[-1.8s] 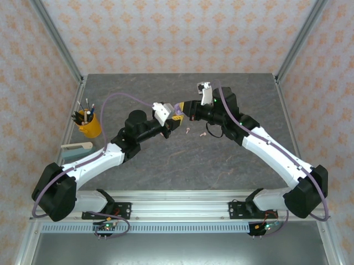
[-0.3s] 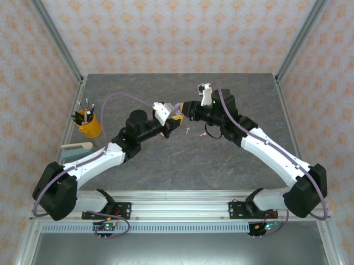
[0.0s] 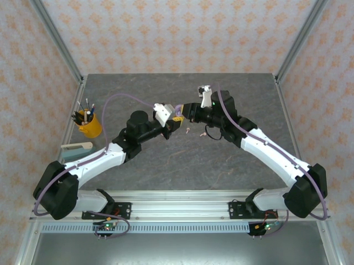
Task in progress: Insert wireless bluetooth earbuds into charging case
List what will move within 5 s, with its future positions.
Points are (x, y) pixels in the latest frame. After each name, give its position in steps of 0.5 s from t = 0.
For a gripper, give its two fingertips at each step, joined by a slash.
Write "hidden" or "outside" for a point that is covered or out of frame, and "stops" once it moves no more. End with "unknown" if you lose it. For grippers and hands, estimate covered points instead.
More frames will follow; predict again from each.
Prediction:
purple charging case: (179, 111) (179, 112) (180, 115) (181, 119) (181, 119) (181, 121) (168, 116) (154, 113) stops
purple earbud: (179, 109) (179, 111) (181, 116) (184, 123) (187, 138) (178, 146) (176, 147) (175, 148) hidden hidden hidden
left gripper: (174, 110)/(183, 117) (175, 111)/(184, 118) (176, 113)/(184, 120) (176, 117)/(185, 124) (176, 118)/(185, 125) (176, 119)/(184, 127) (163, 115)/(172, 121) (149, 113)/(159, 117) stops
right gripper: (180, 111)/(180, 107) (180, 113)/(180, 109) (183, 118)/(183, 114) (184, 123)/(185, 119) (190, 127)/(191, 122) (194, 138)/(195, 133) (185, 146)/(186, 141) (174, 146)/(178, 149) (173, 146)/(178, 150) (174, 146)/(179, 150) (178, 147)/(183, 150)

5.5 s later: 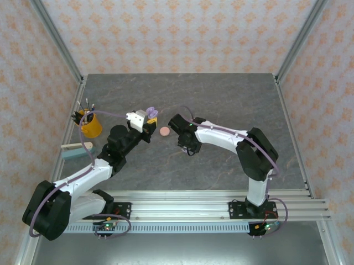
purple earbud: (185, 149) (184, 150) hidden hidden (187, 145) (192, 144) stops
right gripper: (181, 147)/(187, 151) (183, 147)/(187, 153) (181, 148)/(185, 153) (182, 146)/(187, 151) (184, 143)/(190, 146) (187, 142)/(195, 142) (190, 143)/(196, 145) stops

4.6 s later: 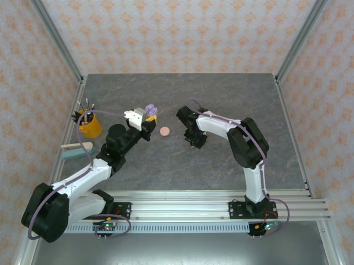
purple charging case: (150, 110) (151, 110) (151, 110) (157, 112) (166, 115) (181, 113) (190, 108) stops
left gripper: (146, 111)/(156, 115) (146, 110)/(156, 114) (147, 110)/(157, 114) (152, 111)/(162, 116) (161, 113)/(170, 119) (176, 112)/(184, 118) (186, 106)/(195, 113) stops
right gripper: (191, 144)/(195, 146) (191, 144)/(195, 146) (192, 145)/(195, 147) (193, 139)/(197, 140) (195, 127)/(198, 129) (197, 115)/(199, 114) (196, 105)/(197, 102) (195, 105)/(195, 102) stops

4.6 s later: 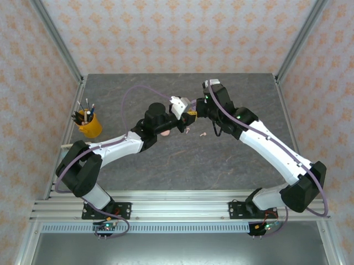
right gripper: (195, 107)/(195, 104) (194, 108)/(194, 104) (194, 108)/(194, 105) (192, 108)/(192, 105) (190, 106)/(190, 103) (187, 101)/(187, 98) (185, 96)/(185, 92) (189, 97)/(190, 92) (190, 101)/(191, 96) (188, 105)/(189, 101) (186, 102)/(187, 97)

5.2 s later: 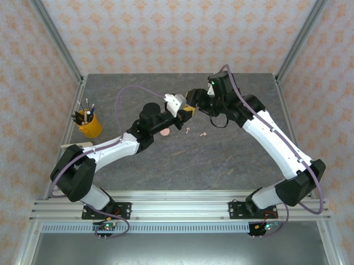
purple charging case: (190, 103) (191, 104) (192, 104) (191, 104) (190, 103) (190, 102) (191, 104) (193, 108) (194, 113) (197, 115) (197, 105)
purple earbud: hidden hidden (191, 105) hidden hidden hidden (191, 105) (192, 109) (194, 114) hidden hidden
left gripper: (185, 100)/(195, 108) (186, 101)/(196, 108) (186, 102)/(196, 109) (186, 102)/(196, 109) (185, 101)/(195, 107) (185, 100)/(196, 106) (186, 101)/(197, 108) (187, 107)/(196, 114) (189, 111)/(197, 118) (191, 110)/(200, 118) (194, 101)/(199, 109)
right gripper: (186, 100)/(187, 96) (189, 99)/(190, 95) (190, 100)/(191, 95) (188, 102)/(189, 97) (186, 99)/(188, 95) (184, 96)/(186, 92) (184, 93)/(187, 88) (193, 90)/(195, 86) (193, 97)/(195, 93) (196, 110)/(198, 107) (208, 115)/(209, 112)

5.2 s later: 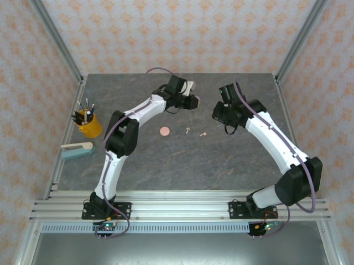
purple charging case: (196, 101) hidden (190, 114) hidden hidden hidden (190, 114) (190, 114) (190, 114) hidden hidden
pink charging case: (164, 131) (164, 131) (164, 131) (164, 131) (164, 131) (164, 131) (164, 131) (171, 140) (186, 151) (185, 146) (184, 142)
left gripper: (196, 97)/(198, 105) (193, 112)/(188, 119) (194, 103)/(177, 110) (155, 94)/(155, 103) (130, 98)/(136, 107) (126, 102)/(132, 111) (126, 105)/(132, 114) (128, 107)/(135, 115) (144, 119)/(150, 128) (148, 123)/(154, 131) (152, 126)/(157, 134)
right gripper: (212, 117)/(214, 114) (210, 115)/(212, 113) (208, 114)/(210, 111) (178, 120)/(189, 121) (161, 127)/(175, 127) (158, 130)/(171, 130) (159, 132)/(169, 131) (166, 140)/(176, 140) (181, 150)/(191, 152) (180, 144)/(190, 148) (179, 139)/(189, 143)

